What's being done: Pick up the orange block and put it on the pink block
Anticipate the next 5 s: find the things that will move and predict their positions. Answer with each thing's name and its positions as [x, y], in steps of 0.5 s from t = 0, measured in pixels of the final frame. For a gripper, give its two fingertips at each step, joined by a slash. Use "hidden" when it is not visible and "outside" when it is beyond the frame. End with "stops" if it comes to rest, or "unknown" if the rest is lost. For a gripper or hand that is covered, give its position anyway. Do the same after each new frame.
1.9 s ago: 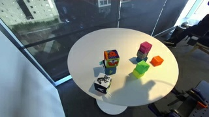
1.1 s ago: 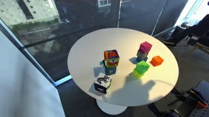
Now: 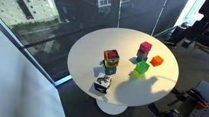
gripper: [194, 41]/[185, 47] [189, 42]/[179, 48] [185, 45]/[174, 50] [185, 50]/[175, 54] [185, 50]/[174, 54] [185, 51]/[174, 55] [181, 53]/[171, 56] [175, 55]/[165, 58] [169, 55]/[160, 59] [165, 56]/[156, 59] [163, 56]/[155, 60]

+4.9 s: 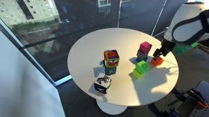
orange block: [157, 61] [157, 61] [157, 61] [158, 58] [161, 54] [162, 50] [162, 45] [159, 40] [156, 38] [151, 38] [150, 40]
gripper: [164, 56]/[155, 60] [163, 57]/[154, 61] [160, 60]/[155, 62] [160, 57]/[156, 59] [163, 53]/[159, 55] [165, 50]/[160, 51] [165, 44]/[160, 45] [163, 39]/[157, 40] [159, 37]/[153, 38] [155, 37]/[149, 37] [152, 39]/[147, 39]

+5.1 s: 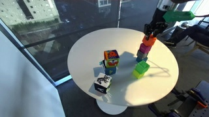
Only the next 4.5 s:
gripper: [152, 39]/[147, 40] [154, 40]/[148, 41] [157, 39]/[146, 40] [158, 38]/[146, 39] [162, 37]/[149, 39] [175, 39]/[162, 42] [185, 34]/[172, 38] [194, 28]/[181, 32] [205, 19]/[192, 23] [208, 14]/[197, 18]

